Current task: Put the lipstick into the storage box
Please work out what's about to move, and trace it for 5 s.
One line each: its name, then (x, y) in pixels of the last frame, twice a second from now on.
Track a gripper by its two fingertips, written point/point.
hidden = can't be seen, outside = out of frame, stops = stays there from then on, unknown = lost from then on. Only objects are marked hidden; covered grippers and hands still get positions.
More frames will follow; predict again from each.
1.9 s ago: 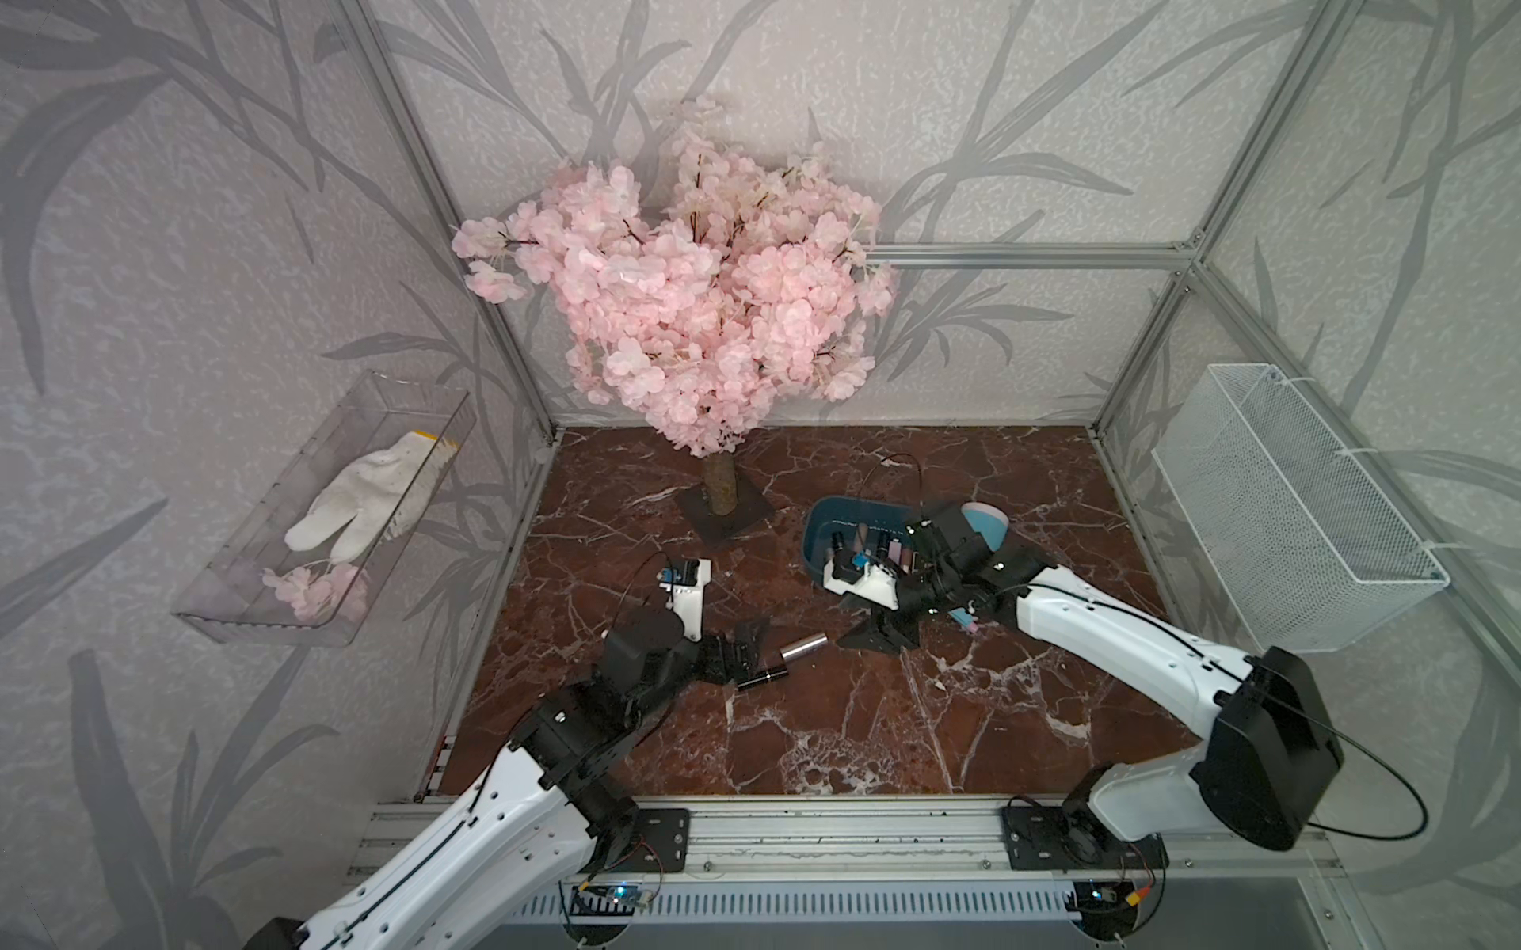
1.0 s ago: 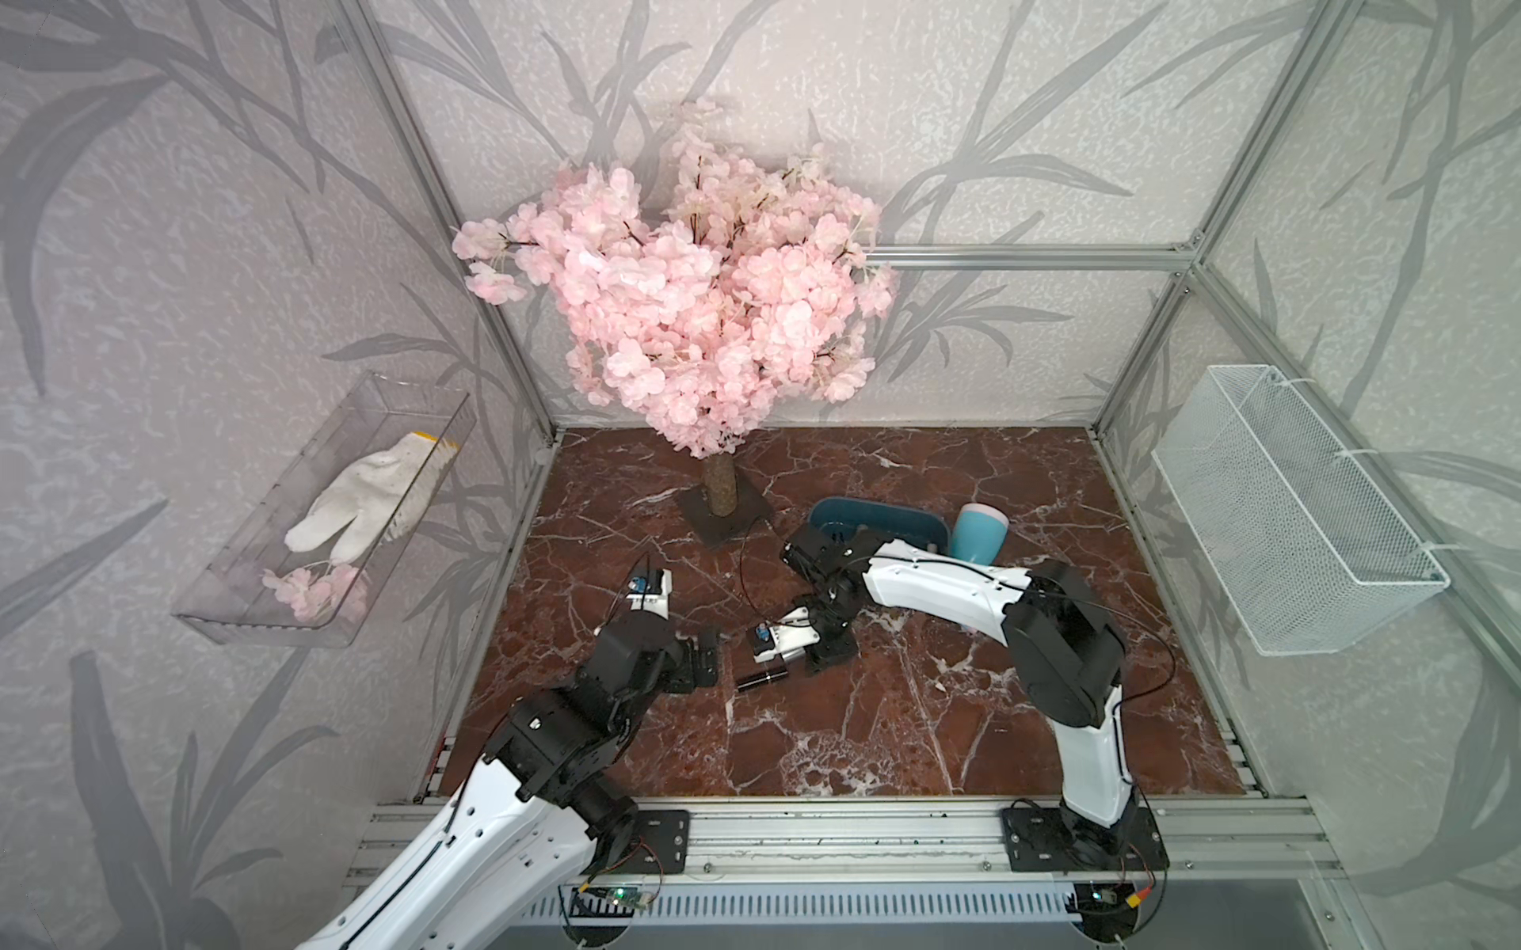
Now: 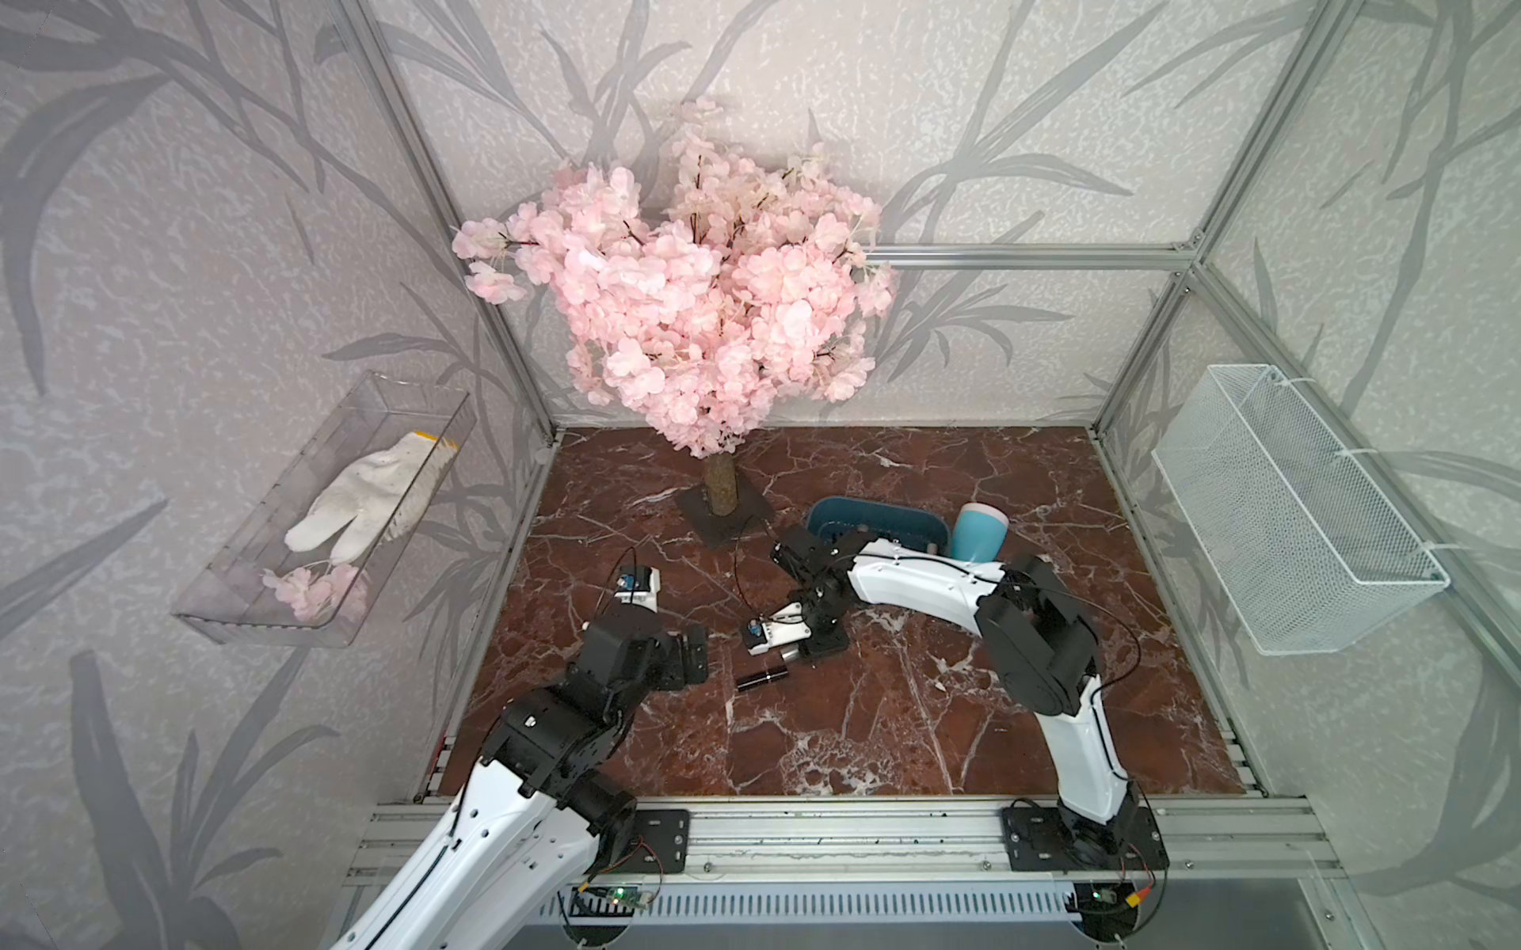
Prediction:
silver pink lipstick: (803, 646) (803, 646) (803, 646) (810, 568) (867, 508) (883, 519) (880, 536) (873, 546) stops
robot's left gripper: (638, 630)/(705, 629) (641, 631)/(707, 631) (644, 627)/(710, 626) (648, 619)/(714, 612) (665, 603)/(728, 593) (689, 608)/(750, 599) (704, 604)/(764, 601) stops
robot's right gripper: (805, 664)/(795, 637) (806, 665)/(799, 644) (804, 660)/(801, 646) (798, 580)/(803, 567) (859, 512)/(869, 510) (877, 525)/(889, 526) (875, 533)/(888, 536) (870, 539)/(882, 542) (862, 538)/(874, 541) stops

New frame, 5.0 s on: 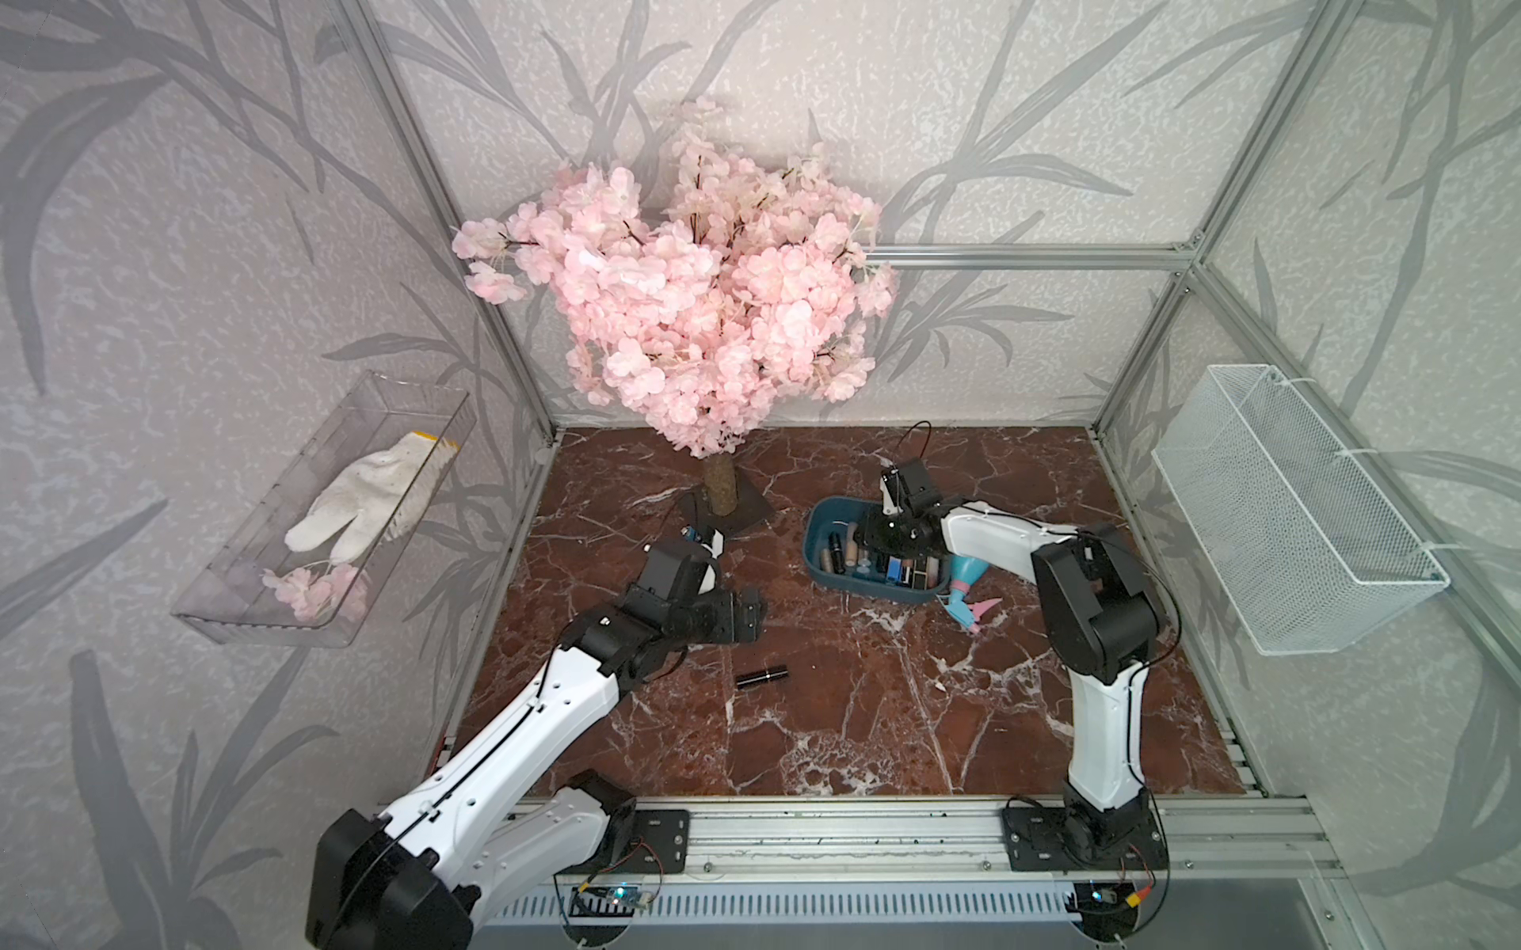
robot's left gripper: (705, 605)/(765, 606) (703, 605)/(763, 603) (702, 612)/(756, 597) (684, 618)/(736, 599) (672, 636)/(725, 615) (650, 654)/(706, 626) (620, 667)/(681, 632) (600, 670)/(664, 631) (586, 681)/(649, 637) (573, 688)/(636, 641) (570, 686)/(634, 641)
robot's right gripper: (856, 536)/(877, 541) (858, 510)/(879, 514) (852, 492)/(887, 473) (863, 542)/(891, 509) (848, 623)/(868, 569) (829, 661)/(840, 602) (792, 672)/(798, 616) (778, 676)/(781, 622) (766, 686)/(767, 636) (761, 696)/(760, 649) (762, 696)/(761, 650)

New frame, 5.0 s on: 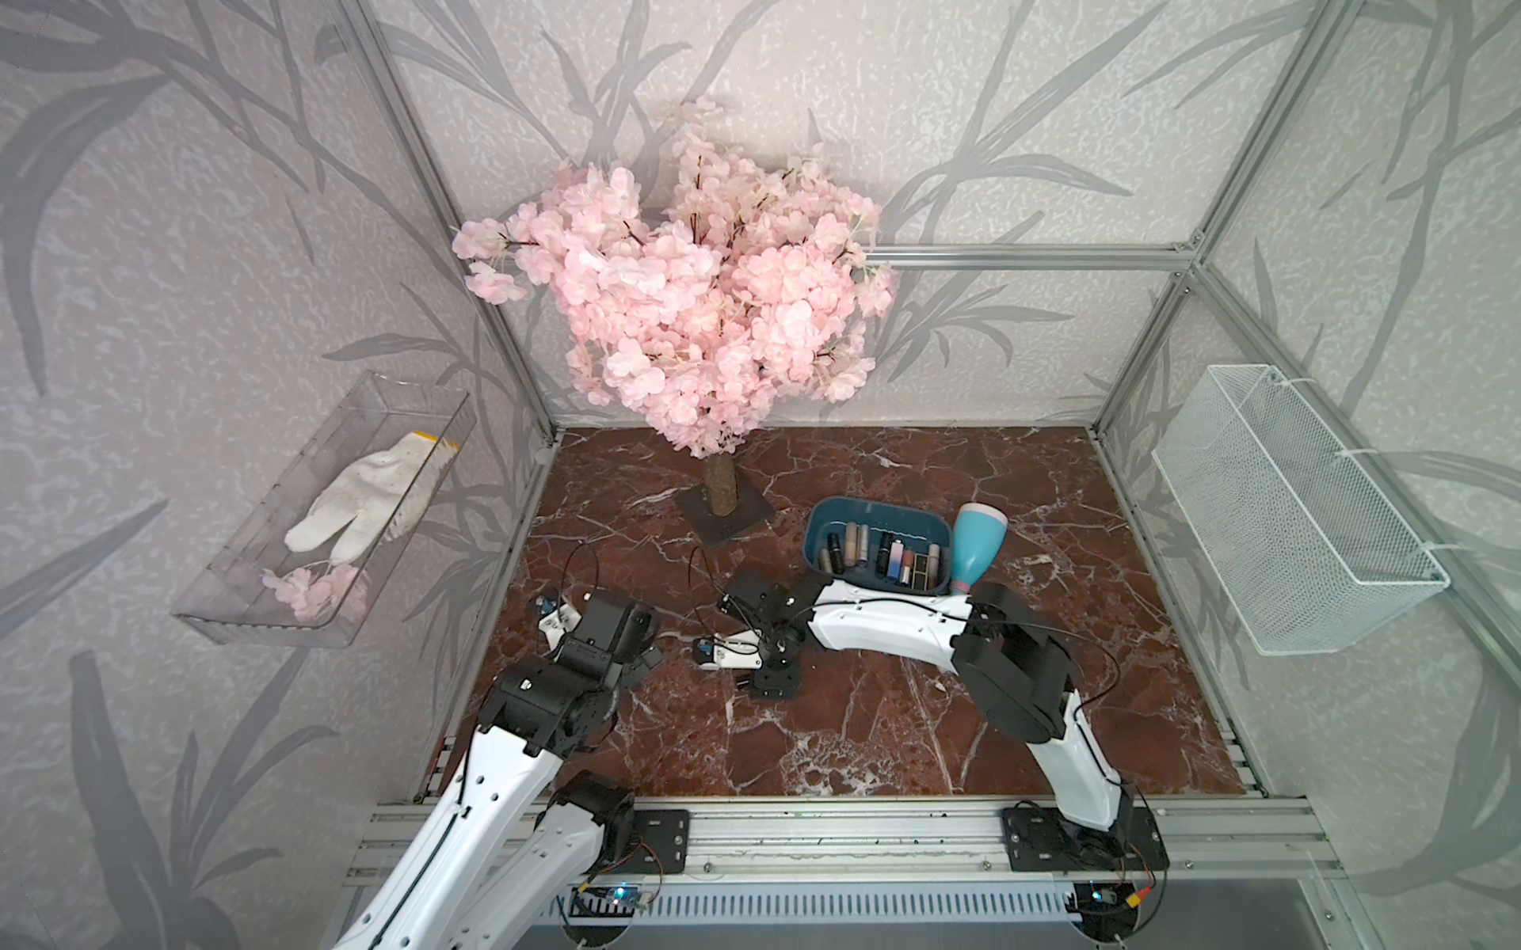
black lipstick: (760, 677) (760, 677) (760, 677) (758, 670) (765, 608) (812, 573) (858, 539) (875, 534) (873, 543) stops
robot's left gripper: (570, 687)/(634, 641) (568, 684)/(632, 639) (572, 681)/(636, 637) (575, 679)/(638, 634) (586, 664)/(648, 622) (636, 627)/(692, 595) (673, 605)/(724, 580) (689, 604)/(739, 582) stops
robot's right gripper: (762, 696)/(761, 650) (761, 697)/(760, 658) (762, 690)/(762, 666) (759, 677)/(759, 664) (764, 619)/(769, 608) (820, 530)/(829, 528) (868, 520)/(878, 522) (873, 536)/(883, 538) stops

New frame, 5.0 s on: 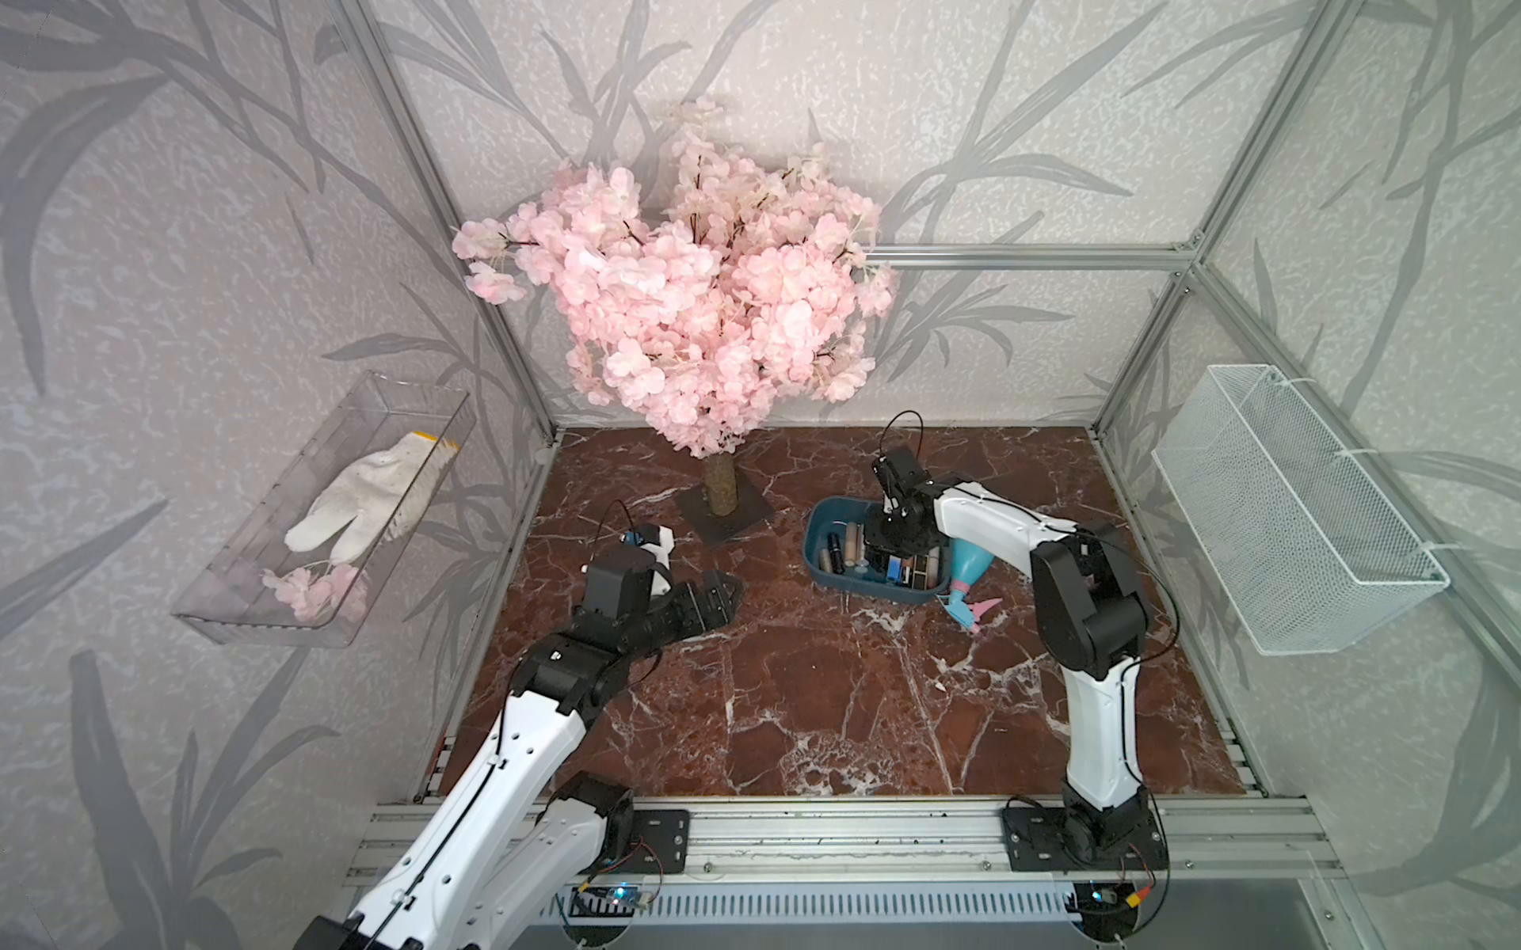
robot's left gripper: (687, 603)/(739, 584) (686, 602)/(739, 584) (679, 600)/(733, 582) (664, 607)/(718, 586) (633, 608)/(688, 581) (586, 612)/(651, 587) (559, 615)/(629, 592) (546, 615)/(615, 589) (544, 605)/(606, 577) (561, 575)/(621, 552) (565, 570)/(624, 548)
robot's right gripper: (871, 544)/(884, 547) (870, 544)/(884, 547) (870, 533)/(885, 537) (858, 537)/(877, 541) (874, 559)/(915, 539) (953, 551)/(1008, 542) (985, 555)/(1043, 551) (976, 558)/(1030, 552) stops

